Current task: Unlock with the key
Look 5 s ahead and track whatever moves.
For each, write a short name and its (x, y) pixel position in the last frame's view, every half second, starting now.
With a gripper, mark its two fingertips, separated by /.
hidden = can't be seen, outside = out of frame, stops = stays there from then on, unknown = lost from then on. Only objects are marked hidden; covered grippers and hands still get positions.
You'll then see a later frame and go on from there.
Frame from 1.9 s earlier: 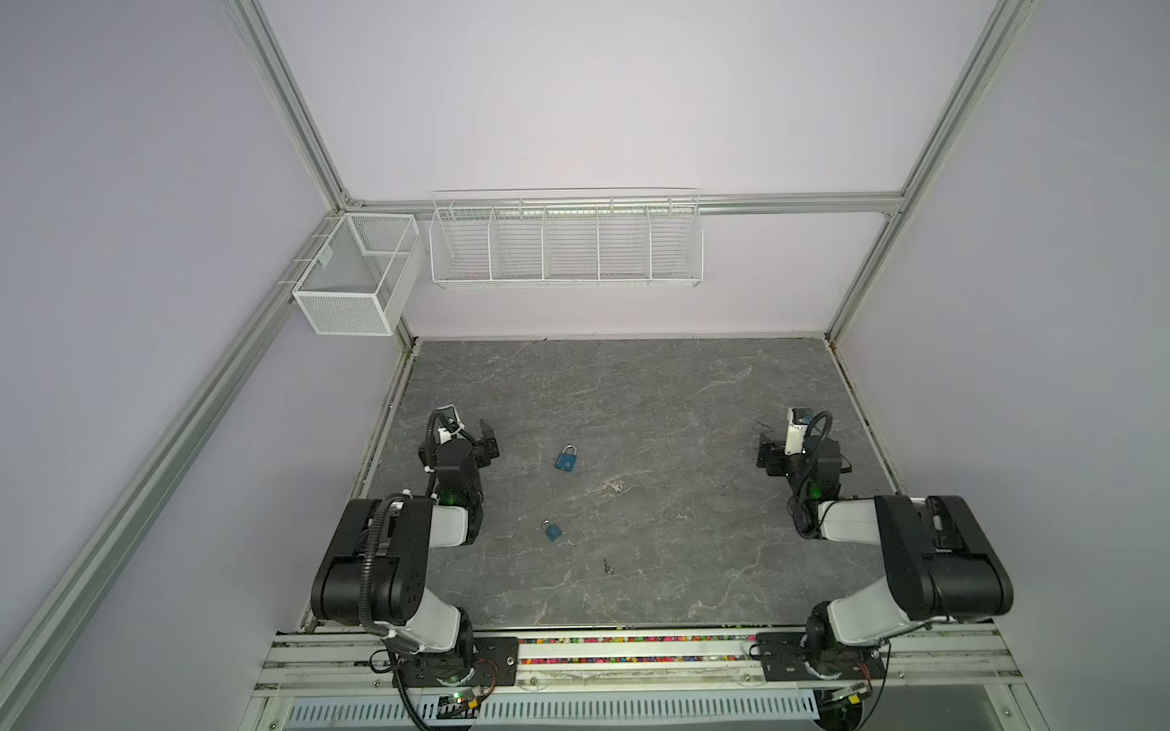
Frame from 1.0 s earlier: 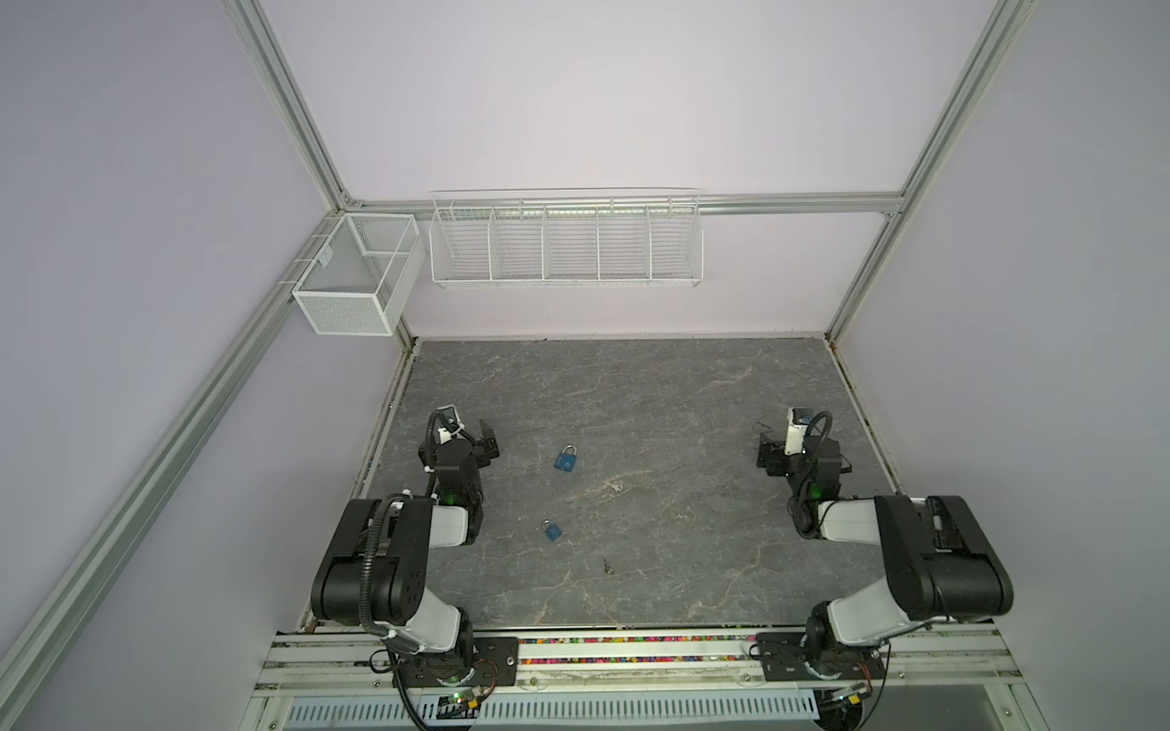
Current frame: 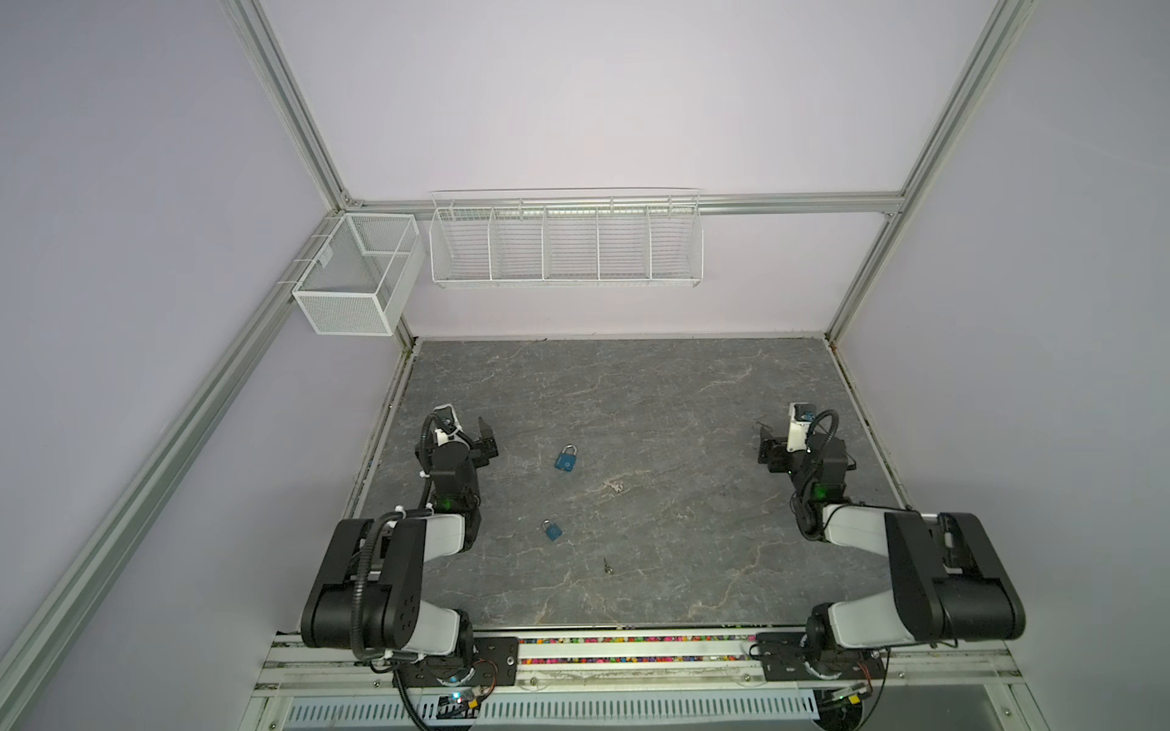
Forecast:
robot's left gripper: (433, 433)/(481, 421) (415, 432)/(464, 411) (411, 434)/(448, 402) (463, 457)/(499, 431) (514, 481)/(552, 464) (532, 488)/(571, 471) stops
robot's right gripper: (762, 430)/(802, 430) (780, 412)/(820, 419) (776, 426)/(809, 446) (738, 443)/(772, 455) (679, 472)/(715, 472) (634, 489)/(675, 485) (608, 484)/(644, 481) (612, 489)/(634, 486) stops

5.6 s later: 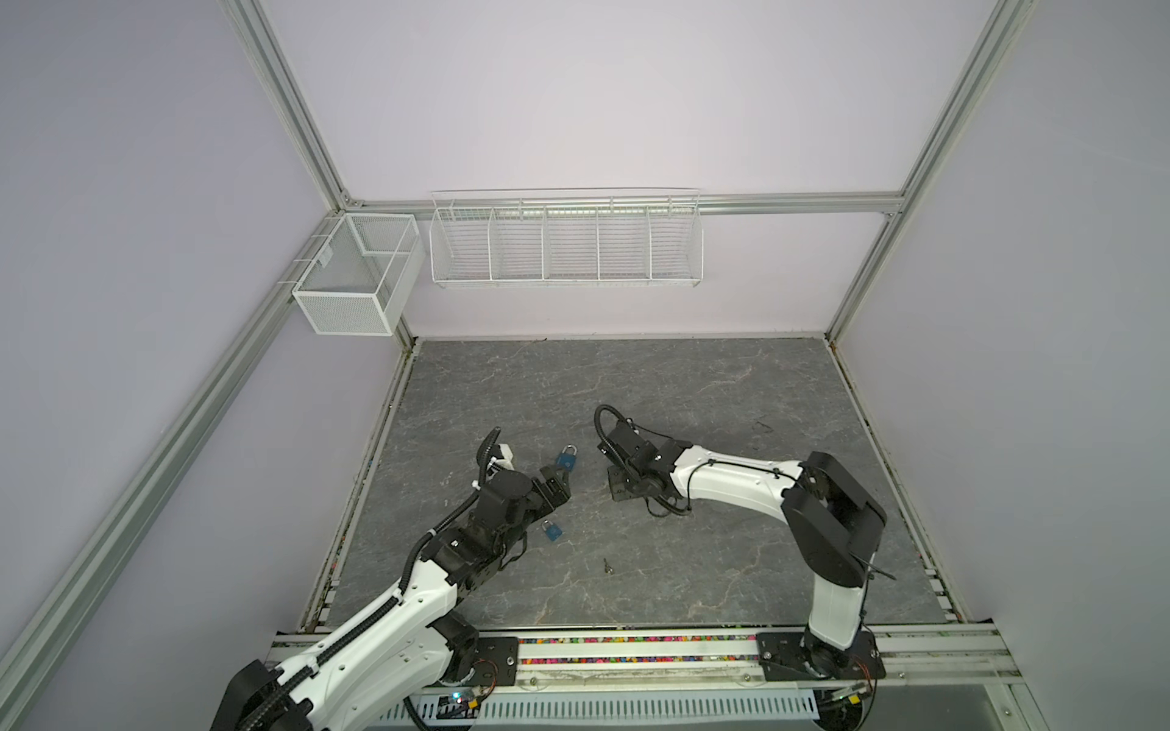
silver key: hidden hidden (603, 474) (601, 473) (604, 466) (624, 440) (635, 433) (636, 437) (636, 439) (630, 440) (629, 448)
robot's left gripper: (527, 491)/(565, 469) (549, 479)/(580, 461) (574, 468)/(594, 460) (593, 463)/(599, 461) (596, 460)/(598, 459) (618, 425)/(620, 426) (633, 425)/(634, 427) (637, 431)/(639, 432) (640, 432)/(641, 434) (639, 430)/(641, 431) (603, 404)/(627, 417)
robot's right gripper: (624, 481)/(626, 481) (612, 480)/(613, 480) (606, 482)/(607, 482) (604, 482)/(606, 482) (603, 476)/(620, 475) (631, 460)/(654, 449) (635, 455)/(643, 439) (627, 456)/(628, 449) stops

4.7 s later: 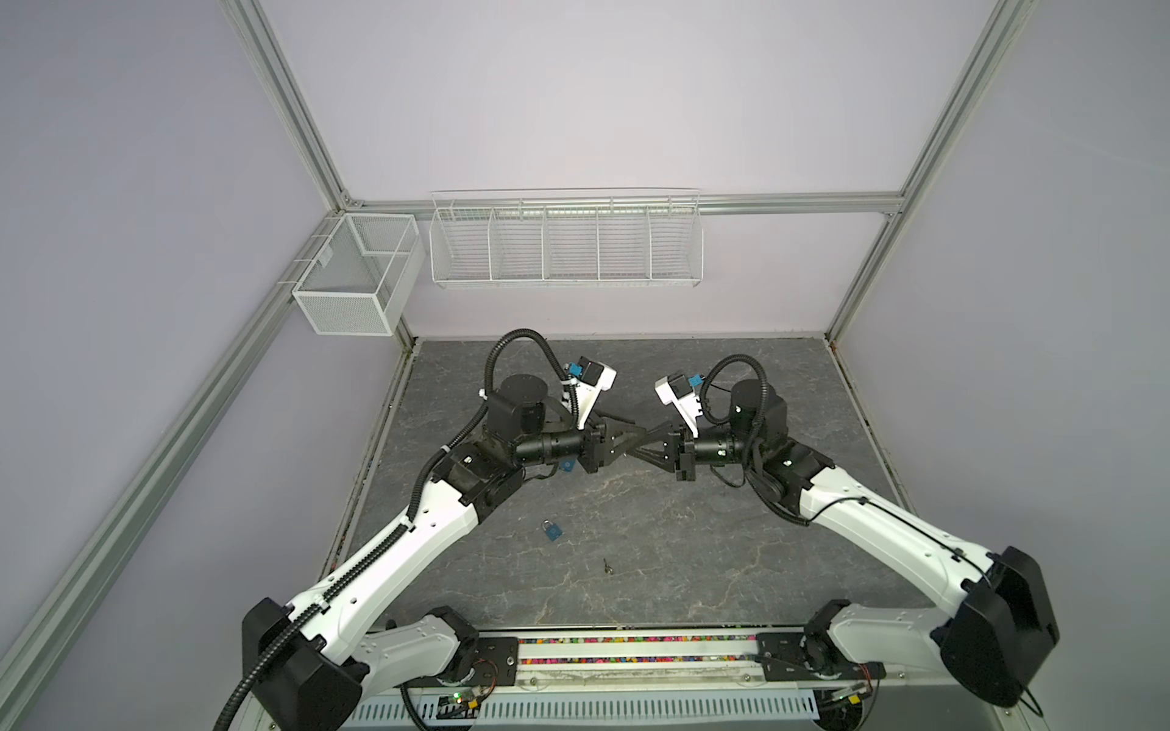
silver key: (627, 440) (631, 453) (637, 457) (644, 462) (651, 466) (651, 466) (649, 468) (647, 471) (634, 478) (615, 481) (610, 476)
robot's left gripper: (634, 424)/(644, 433) (576, 404)/(607, 411) (551, 444)/(586, 443) (553, 452)/(587, 450) (557, 461)/(584, 459) (562, 464)/(585, 463) (568, 462)/(583, 460) (567, 463)/(583, 461) (581, 437)/(598, 434) (602, 437)/(620, 434) (597, 446)/(616, 443)
robot's right gripper: (625, 449)/(625, 447) (632, 464)/(632, 463) (643, 475)/(645, 474) (650, 477)/(651, 477) (652, 478)/(653, 478) (651, 479)/(653, 479) (651, 479)/(653, 479) (652, 479)/(653, 478) (633, 488)/(635, 488) (607, 495)/(608, 495) (608, 484)/(610, 484)

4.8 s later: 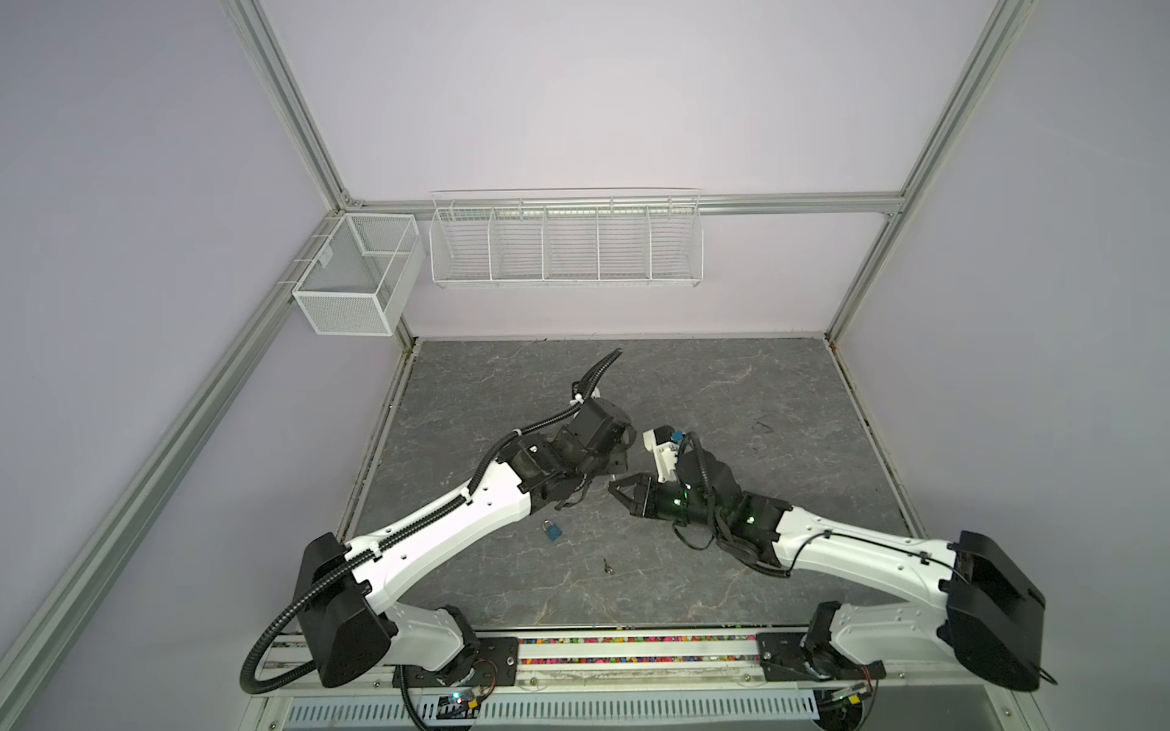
robot's right gripper: (609, 487)/(610, 487) (603, 480)/(605, 480) (604, 475)/(606, 475) (603, 471)/(604, 472) stops

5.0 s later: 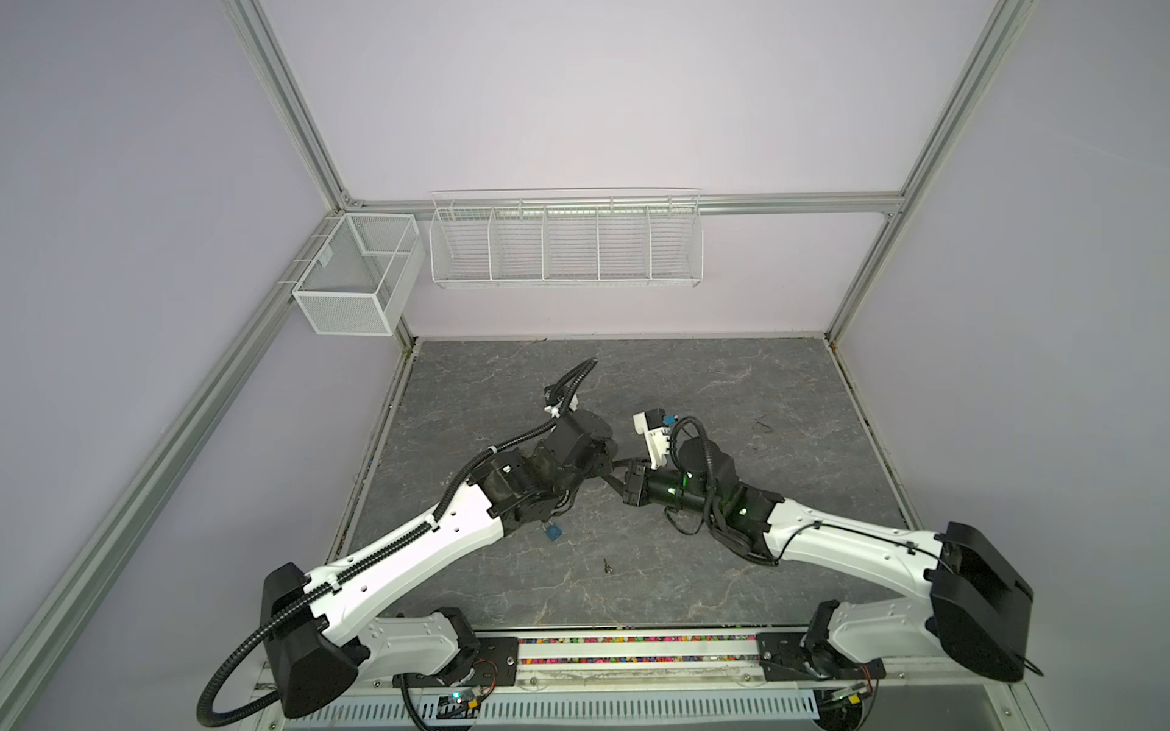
robot's left gripper: (588, 445)/(606, 441) (594, 442)/(612, 438) (591, 435)/(609, 431) (584, 430)/(602, 425) (584, 430)/(601, 425) (584, 429)/(602, 424) (581, 430)/(598, 424) (577, 429)/(593, 422) (577, 424)/(591, 416) (579, 420)/(592, 412) (582, 415)/(594, 407)
robot's right gripper: (597, 467)/(599, 466) (603, 460)/(606, 460) (610, 454)/(618, 453) (599, 454)/(605, 455) (597, 446)/(602, 446) (595, 446)/(597, 446) (591, 445)/(592, 446) (586, 443)/(587, 444) (585, 438)/(586, 439) stops

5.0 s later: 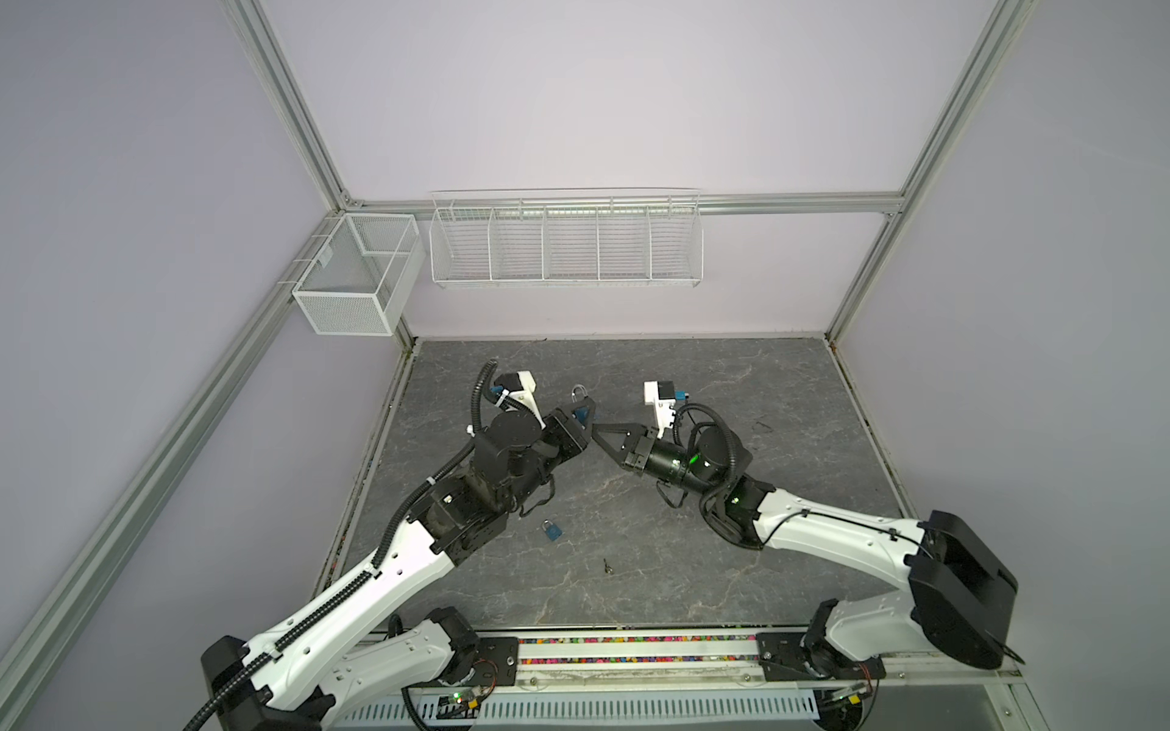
larger blue padlock: (581, 406) (585, 397) (580, 409) (581, 417) (573, 424) (567, 446) (573, 461) stops
robot's left gripper: (582, 415)/(594, 407) (586, 408)/(598, 400) (575, 418)/(590, 411) (576, 430)/(592, 425) (564, 434)/(581, 429) (555, 454)/(573, 454) (562, 468)/(580, 471) stops
robot's right gripper: (587, 429)/(588, 430) (589, 422)/(589, 423) (582, 434)/(583, 435) (579, 454)/(585, 452) (590, 459)/(604, 454) (598, 437)/(627, 430) (578, 434)/(612, 422) (576, 444)/(609, 429) (574, 444)/(606, 426) (574, 440)/(606, 422) (580, 450)/(610, 432)

